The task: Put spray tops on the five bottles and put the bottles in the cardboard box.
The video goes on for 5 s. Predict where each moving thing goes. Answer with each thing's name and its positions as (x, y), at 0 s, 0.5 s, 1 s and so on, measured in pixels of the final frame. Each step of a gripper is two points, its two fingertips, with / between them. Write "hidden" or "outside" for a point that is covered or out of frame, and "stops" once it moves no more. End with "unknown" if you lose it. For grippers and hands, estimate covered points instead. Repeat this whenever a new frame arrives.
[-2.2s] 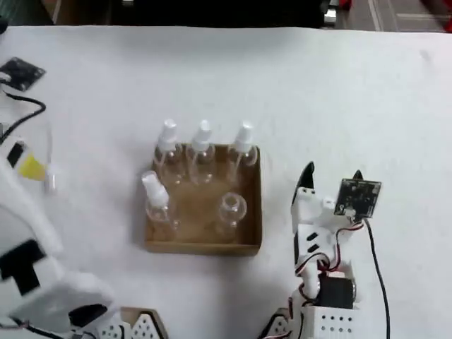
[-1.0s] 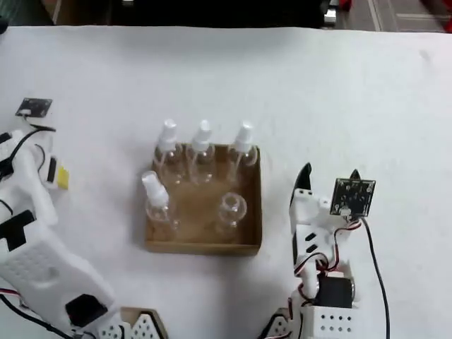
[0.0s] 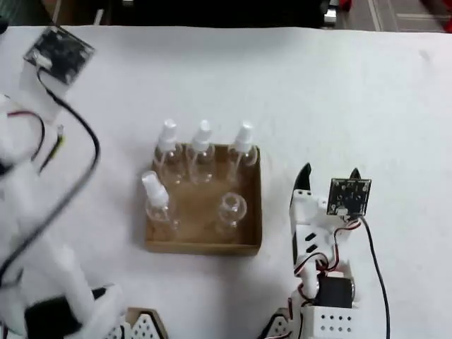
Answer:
white spray top with tube: (62, 74) (61, 118) (128, 144) (197, 167) (229, 196) (251, 221) (212, 219) (218, 214) (168, 174) (178, 147) (201, 156)
left gripper: (47, 93)/(61, 103) (44, 119)/(67, 136) (109, 140)/(129, 160) (183, 159)/(192, 180) (220, 184)/(224, 209) (244, 208)/(246, 237) (207, 210)/(215, 238) (213, 205)/(223, 230) (160, 165)/(175, 189) (174, 136)/(187, 160) (199, 145)/(208, 168)
right gripper: (309, 162)/(356, 168) (326, 151)/(378, 159) (354, 163)/(386, 164) (320, 197)/(331, 191) (275, 210)/(283, 201) (251, 208)/(259, 196) (243, 205)/(261, 193) (278, 228)/(285, 220) (294, 197)/(302, 194) (337, 166)/(343, 167) (318, 174)/(333, 160)

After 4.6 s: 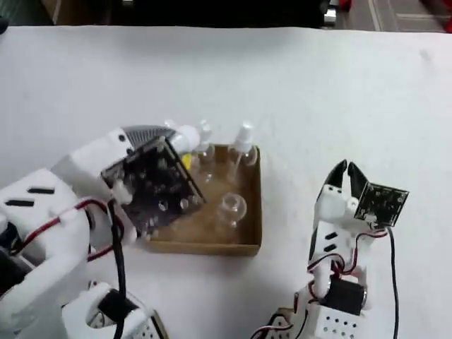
white spray top with tube: (180, 141) (206, 159) (232, 177) (253, 191) (253, 192) (256, 194) (271, 195) (291, 196) (234, 177) (213, 161) (223, 163)
left gripper: (177, 131)/(189, 154) (205, 149)/(213, 171) (233, 166)/(237, 189) (255, 181)/(256, 202) (255, 183)/(256, 203) (259, 180)/(251, 214) (182, 160)/(201, 199) (48, 130)/(121, 165) (0, 90)/(68, 96) (0, 107)/(29, 98) (19, 148)/(58, 136)
right gripper: (345, 160)/(351, 162) (312, 177)/(329, 159) (278, 194)/(307, 157) (251, 207)/(285, 157) (249, 202)/(266, 172) (247, 200)/(261, 181) (256, 198)/(275, 180) (272, 195)/(297, 176) (215, 184)/(247, 164) (196, 168)/(228, 150) (209, 168)/(234, 153)

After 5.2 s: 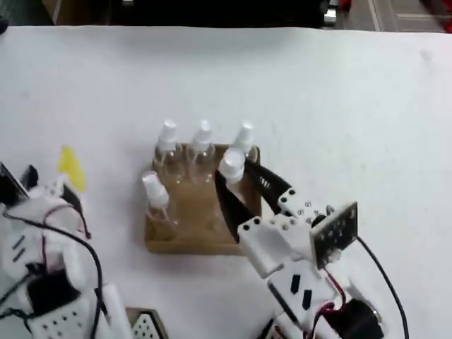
white spray top with tube: (232, 167) (230, 169) (227, 171) (226, 173) (228, 176) (237, 179) (236, 191) stops
left gripper: (31, 165)/(66, 145) (37, 167)/(73, 148) (39, 168)/(74, 149) (40, 168)/(75, 150) (40, 168)/(75, 150) (40, 168)/(75, 150) (40, 168)/(75, 150) (27, 147)/(34, 147) (58, 171)/(64, 172) (72, 182)/(77, 184) (95, 177)/(100, 178)
right gripper: (217, 171)/(244, 157) (214, 172)/(242, 160) (212, 174)/(238, 163) (213, 177)/(237, 166) (216, 179)/(238, 169) (222, 179)/(257, 168) (223, 175)/(261, 155) (322, 129)/(334, 125) (347, 217)/(358, 214) (336, 225)/(345, 222) (311, 181)/(319, 179)

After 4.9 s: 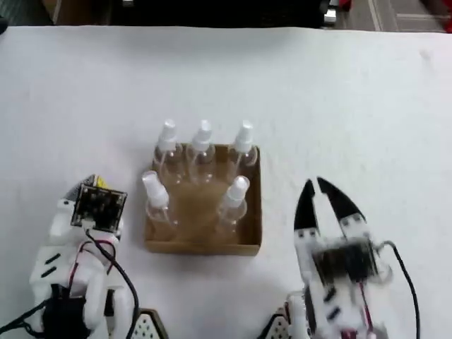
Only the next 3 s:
left gripper: (94, 174)/(99, 176) (101, 187)/(106, 188) (106, 199)/(113, 199) (108, 206)/(114, 206) (110, 214)/(116, 214) (112, 220)/(117, 220) (112, 220)/(117, 220)
right gripper: (309, 179)/(318, 177) (318, 185)/(326, 185) (323, 192)/(332, 193) (319, 204)/(327, 204) (315, 215)/(322, 215) (311, 224)/(318, 224) (311, 224)/(318, 224)

